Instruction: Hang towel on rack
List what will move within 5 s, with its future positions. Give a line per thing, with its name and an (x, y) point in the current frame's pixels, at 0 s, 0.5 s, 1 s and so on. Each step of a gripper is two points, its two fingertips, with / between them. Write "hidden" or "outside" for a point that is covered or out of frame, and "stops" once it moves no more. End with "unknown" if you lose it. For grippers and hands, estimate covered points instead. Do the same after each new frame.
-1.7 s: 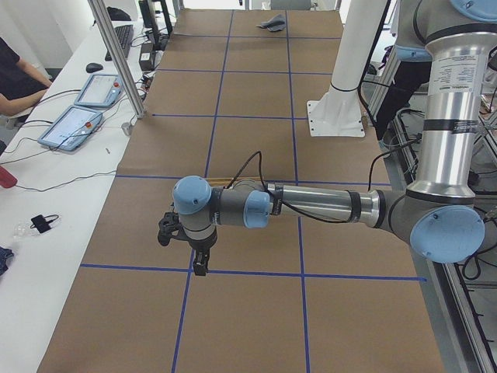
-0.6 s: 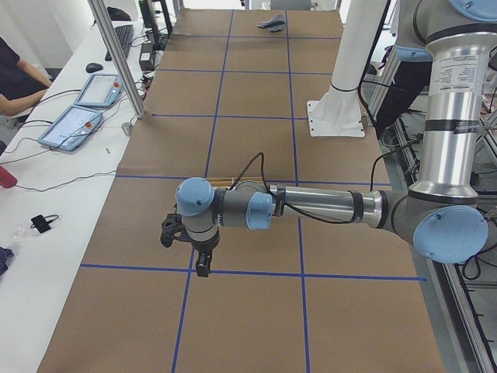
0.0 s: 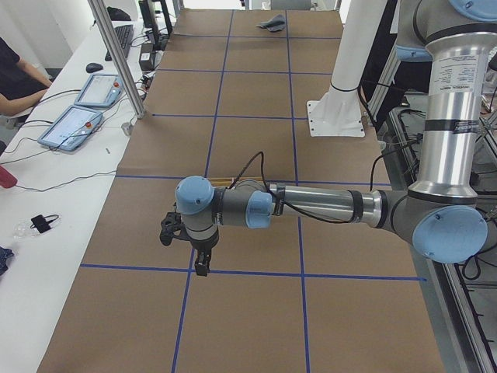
gray towel: (273, 24) (273, 24) (273, 24) (273, 24) (273, 24) (273, 24) (273, 24) (273, 24) (273, 24) (266, 22) (257, 20)
left gripper: (201, 276)/(203, 273) (198, 273)/(200, 270) (195, 270)/(196, 267) (196, 270)/(197, 267) (196, 271)/(198, 268) (196, 271)/(197, 268) (195, 270)/(196, 267) (193, 268)/(195, 264) (193, 267)/(194, 264) (191, 265)/(193, 262) (189, 264)/(190, 260)
right gripper: (242, 5)/(244, 5) (244, 4)/(245, 3) (246, 3)/(247, 2) (251, 8)/(253, 7) (257, 14)/(259, 12) (265, 18)/(267, 16) (273, 20)/(275, 18) (276, 22)/(278, 19) (276, 21)/(278, 20) (269, 16)/(271, 15) (259, 10)/(261, 9)

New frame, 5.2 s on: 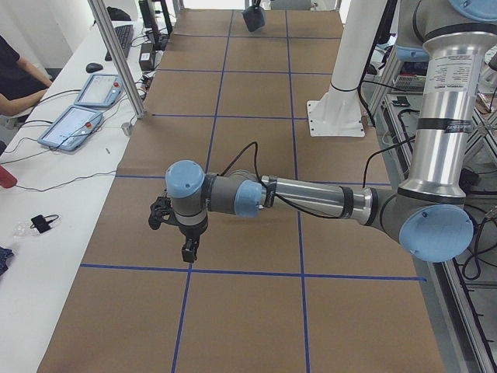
gray towel: (253, 19) (226, 13) (208, 15) (215, 35) (219, 48) hidden hidden hidden hidden hidden hidden
left gripper: (188, 263)/(189, 260) (174, 222)/(175, 219) (170, 177)/(172, 174) (190, 122)/(192, 119) (208, 80)/(211, 78) (221, 68)/(225, 66) (233, 56)/(238, 54) (238, 51)/(242, 50) (241, 48)/(245, 47) stops
right gripper: (255, 7)/(256, 6) outside outside outside (225, 37)/(227, 36) (232, 40)/(234, 39) (239, 43)/(241, 42) (243, 46)/(245, 45) (245, 48)/(248, 47) stops

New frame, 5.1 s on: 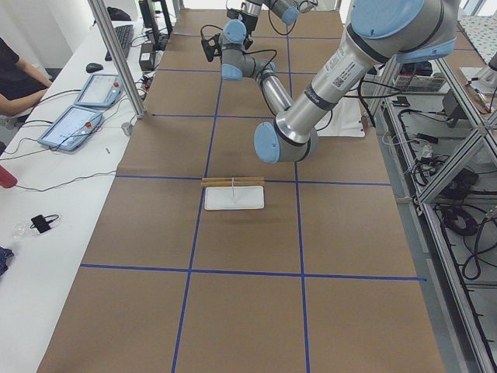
gray towel: hidden hidden (221, 105) (222, 131) (222, 157) (223, 171) (223, 180) (224, 185) (225, 186) stops
left gripper: (241, 47)/(244, 47) (230, 63)/(232, 63) (218, 80)/(221, 80) (219, 111)/(221, 111) (219, 141)/(221, 141) (221, 164)/(224, 164) (224, 184)/(227, 184) (219, 206)/(222, 206) (205, 231)/(207, 229) (191, 255)/(193, 252) (180, 268)/(182, 264)
right gripper: (245, 50)/(248, 47) (243, 45)/(246, 43) (241, 40)/(243, 38) (237, 35)/(239, 33) (234, 30)/(235, 28) (232, 27)/(234, 25) (231, 25)/(233, 22) (232, 22)/(234, 20) (236, 19)/(238, 17) (239, 15)/(241, 14) (243, 12)/(246, 11)

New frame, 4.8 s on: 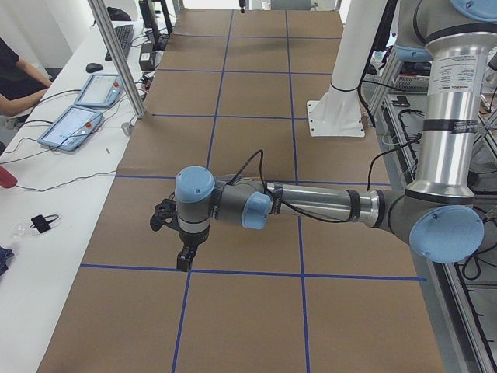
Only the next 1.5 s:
left gripper: (182, 271)/(184, 267) (176, 262)/(179, 258) (178, 262)/(180, 258) (180, 264)/(182, 260)

